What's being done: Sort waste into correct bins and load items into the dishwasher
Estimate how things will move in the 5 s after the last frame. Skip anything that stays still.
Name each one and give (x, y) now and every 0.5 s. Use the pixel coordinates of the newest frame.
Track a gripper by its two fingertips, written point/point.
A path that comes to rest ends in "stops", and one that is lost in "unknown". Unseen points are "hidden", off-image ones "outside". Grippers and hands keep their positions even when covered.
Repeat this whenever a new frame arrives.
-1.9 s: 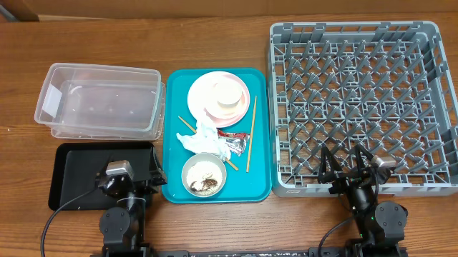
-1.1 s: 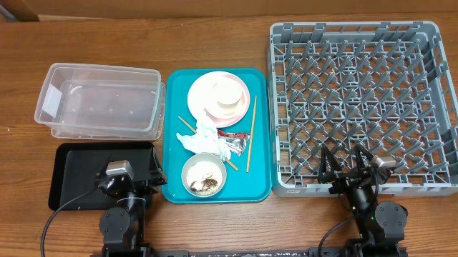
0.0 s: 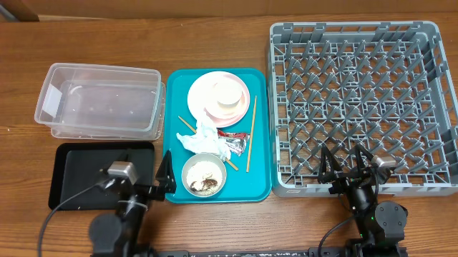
grey bowl: (204, 175) (204, 175) (204, 175) (204, 175) (204, 175) (204, 175) (193, 169) (144, 161) (116, 159) (112, 156) (114, 155)
rice and food scraps: (204, 178) (204, 178) (204, 178) hidden (204, 178) (204, 178) (193, 173) (142, 167) (115, 178) (114, 186) (114, 185)
robot's left gripper: (131, 149)/(168, 152) (156, 161)/(191, 163) (198, 137)/(199, 137) (222, 176)/(234, 179) (220, 176)/(231, 178) (224, 180)/(224, 180) (216, 178)/(216, 178) (160, 153)/(161, 152) (121, 154)/(121, 154) (110, 154)/(110, 154) (107, 149)/(107, 149)

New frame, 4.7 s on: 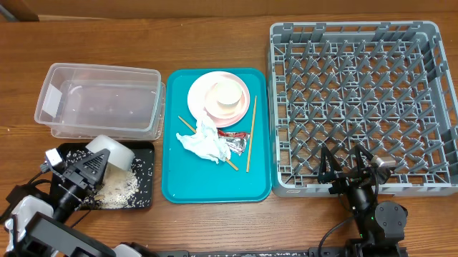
grey bowl: (111, 153) (117, 156) (123, 158) (131, 162) (151, 170) (171, 178) (181, 180) stops
robot's left gripper: (108, 151)/(108, 151) (108, 150)/(107, 149) (118, 156)/(118, 156) (129, 155)/(129, 155) (159, 146)/(159, 146) (203, 179)/(203, 179) (195, 183)/(203, 183) (199, 159)/(214, 159) (193, 139)/(218, 131) (196, 152)/(216, 146) (206, 149)/(206, 149)

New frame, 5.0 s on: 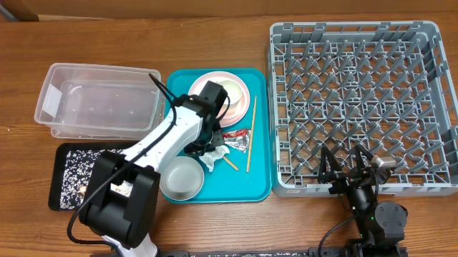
crumpled white napkin: (207, 146) (187, 121) (119, 103) (109, 113) stops
red and silver foil wrapper: (230, 138) (230, 138) (230, 138) (230, 138) (230, 138) (230, 138) (230, 138) (231, 139) (232, 144) (202, 136) (151, 117)
robot's left gripper: (206, 149)/(206, 149) (186, 113)/(186, 113) (103, 103)/(113, 94) (143, 111)/(158, 103) (214, 124)/(235, 126) (218, 138)/(238, 131) (221, 145)/(227, 143) (213, 143)/(226, 135) (212, 139)/(224, 132) (218, 141)/(218, 141) (144, 98)/(144, 98)

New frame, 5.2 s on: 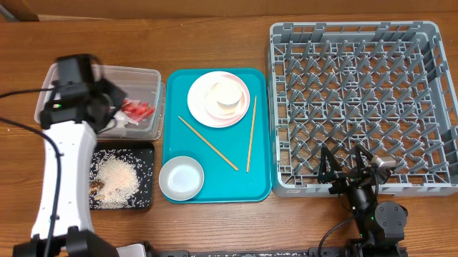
white cup: (228, 94) (228, 94) (228, 94) (228, 94) (230, 96) (228, 93) (240, 83) (259, 104) (268, 111) (276, 117) (276, 117)
robot's left gripper: (112, 103)/(113, 100) (113, 89)/(128, 71) (199, 80)/(218, 74) (211, 93)/(226, 90) (217, 96)/(217, 96) (215, 89)/(215, 89) (222, 80)/(222, 80) (246, 95)/(246, 95) (257, 103)/(257, 103) (265, 109)/(265, 109) (266, 110)/(266, 110)
robot's right gripper: (324, 148)/(356, 145) (324, 148)/(356, 145) (324, 148)/(356, 145) (324, 148)/(356, 145) (324, 148)/(356, 145) (324, 148)/(356, 145) (313, 159)/(331, 144) (296, 144)/(301, 132) (289, 151)/(287, 131) (277, 146)/(275, 128) (278, 136)/(278, 119)

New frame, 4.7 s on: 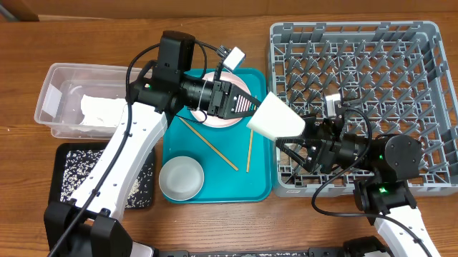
white cup: (276, 117) (276, 116) (280, 109) (288, 113) (296, 117) (303, 121) (299, 126) (295, 129) stops
robot's left gripper: (265, 110)/(265, 110) (265, 109)/(265, 109) (251, 96)/(256, 96) (212, 87)/(226, 81) (199, 100)/(220, 92) (201, 103)/(225, 97) (196, 102)/(221, 97) (206, 107)/(228, 104) (207, 107)/(227, 104) (206, 106)/(227, 103) (200, 99)/(221, 97)
robot's right gripper: (277, 141)/(276, 124) (278, 133)/(278, 119) (280, 124)/(284, 112) (306, 110)/(318, 114) (318, 118)/(339, 122) (298, 129)/(319, 132) (294, 131)/(321, 134) (306, 132)/(315, 134) (299, 132)/(306, 133) (282, 117)/(298, 120) (277, 103)/(299, 104)

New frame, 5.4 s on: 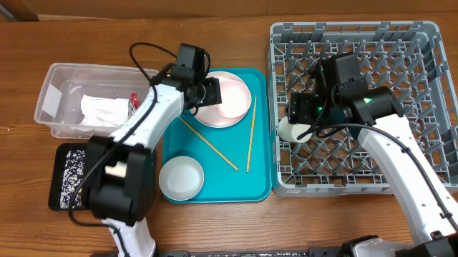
small pink bowl: (231, 98) (226, 98) (233, 103) (241, 109) (243, 105) (245, 101) (248, 98) (267, 75) (331, 33) (366, 49) (341, 47)
robot's left gripper: (202, 97)/(220, 94) (211, 105)/(212, 105) (214, 101)/(214, 101) (224, 111)/(224, 111) (225, 106)/(225, 106) (226, 103)/(226, 103) (226, 101)/(233, 100) (217, 86)/(250, 84) (204, 92)/(242, 90) stops
robot's right gripper: (286, 111)/(312, 113) (286, 107)/(318, 108) (263, 102)/(279, 100) (253, 101)/(270, 98) (256, 103)/(269, 101) (262, 106)/(267, 106) (269, 100)/(269, 100) (288, 80)/(288, 80) (363, 49)/(364, 49) (372, 64)/(373, 64) (337, 75)/(348, 72)

